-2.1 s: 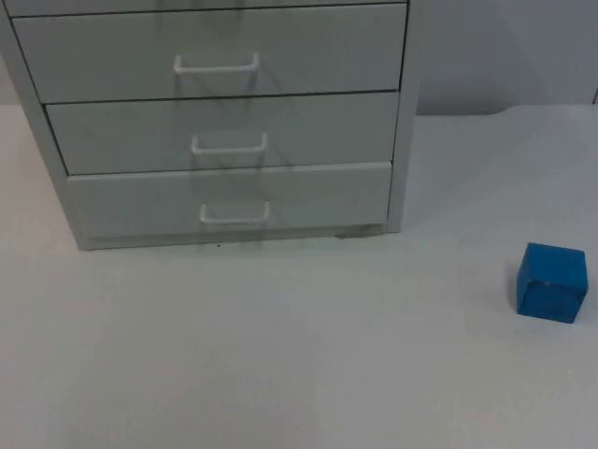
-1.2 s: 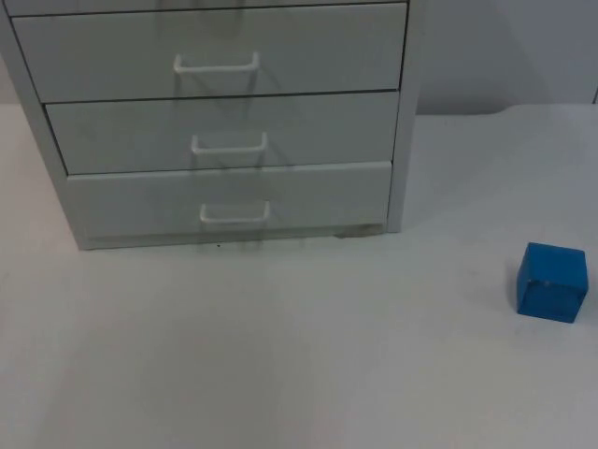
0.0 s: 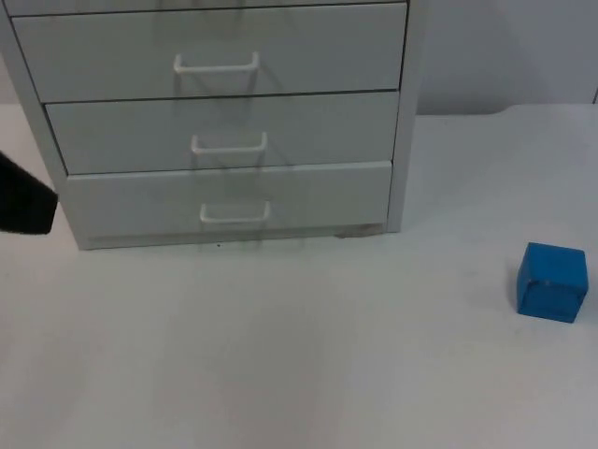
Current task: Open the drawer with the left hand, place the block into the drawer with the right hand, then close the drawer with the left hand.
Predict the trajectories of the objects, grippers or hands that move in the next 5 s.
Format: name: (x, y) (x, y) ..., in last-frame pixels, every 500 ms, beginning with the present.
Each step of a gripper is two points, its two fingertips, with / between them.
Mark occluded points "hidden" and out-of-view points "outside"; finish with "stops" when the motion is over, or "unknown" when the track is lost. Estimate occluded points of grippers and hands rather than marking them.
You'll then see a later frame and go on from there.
grey drawer with white handle: (231, 201) (231, 201) (231, 201) (231, 201) (231, 201) (231, 201) (231, 201) (231, 201) (231, 201) (231, 201) (230, 221)
robot's left gripper: outside/(24, 218) (103, 228)/(173, 277) (226, 247)/(246, 336) (246, 213)/(255, 293) (236, 222)/(245, 293) (245, 244)/(251, 312) (252, 271)/(254, 288) (242, 261)/(242, 266) (235, 218)/(243, 270) (231, 228)/(235, 245) (226, 296)/(227, 301)

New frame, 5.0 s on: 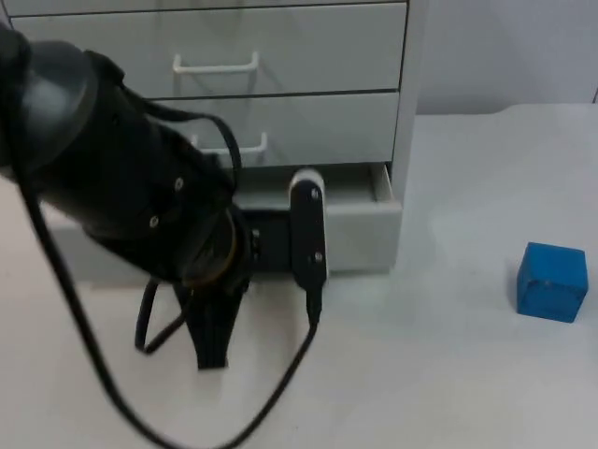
grey drawer with white handle: (230, 221) (228, 272) (229, 271) (225, 268) stops
robot's left gripper: (226, 296)/(227, 301) (225, 396)/(226, 402) (223, 397)/(223, 402) (209, 362)/(205, 447) (189, 252)/(214, 344) (75, 151)/(134, 242) outside/(27, 201) outside outside outside outside

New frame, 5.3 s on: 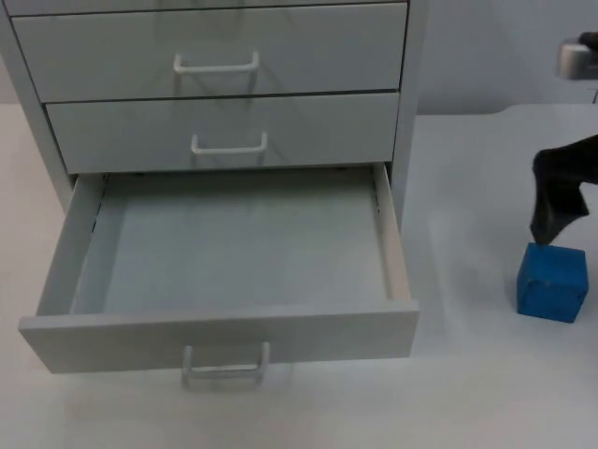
blue block: (552, 283) (549, 283) (561, 239) (596, 129) (472, 157) (357, 185) (295, 221) (294, 256) (294, 266) stops
robot's right gripper: (551, 238)/outside (507, 289)/(592, 285) (525, 271)/(575, 270) outside (471, 111)/(532, 105) (304, 193)/(360, 184) (248, 228)/(298, 217) (264, 270)/(309, 259) (245, 247)/(314, 235) (268, 231)/(350, 202) (359, 273)/(439, 240)

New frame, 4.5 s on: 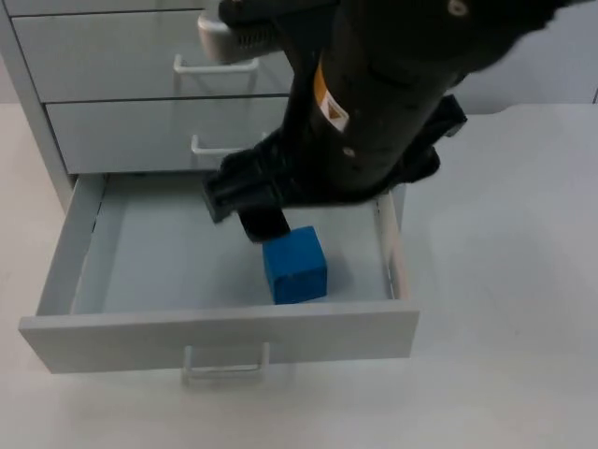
robot's left gripper: outside outside outside outside outside outside outside (14, 124)/(14, 124) (117, 181)/(117, 181) (214, 247)/(215, 247) (240, 343)/(240, 344)
robot's right gripper: (268, 231)/(350, 202) (359, 273)/(439, 240) (595, 162)/outside outside outside outside outside stops

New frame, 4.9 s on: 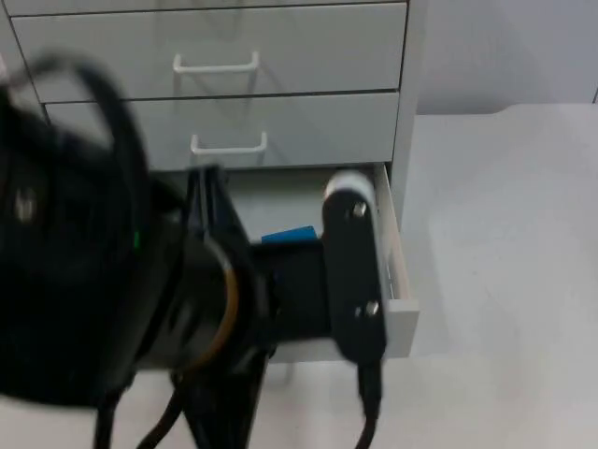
grey drawer with white handle: (224, 267) (224, 267) (224, 267) (225, 258) (228, 233) (230, 213) (231, 204) stops
blue block: (294, 266) (294, 266) (294, 266) (294, 252) (293, 210) (292, 185) hidden hidden hidden hidden hidden
robot's left gripper: (251, 332)/(251, 332) (236, 350)/(236, 350) (219, 360)/(219, 360) (208, 337)/(208, 337) (219, 275)/(219, 276) (212, 227)/(212, 228) (214, 209)/(215, 209) (216, 197)/(216, 197) (246, 256)/(246, 256) (246, 265)/(246, 265) (78, 178)/(78, 178)

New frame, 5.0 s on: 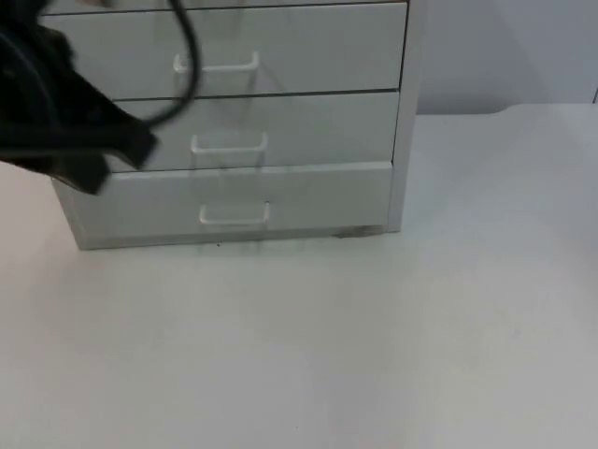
robot's left gripper: (78, 178)/(78, 178) outside outside stops

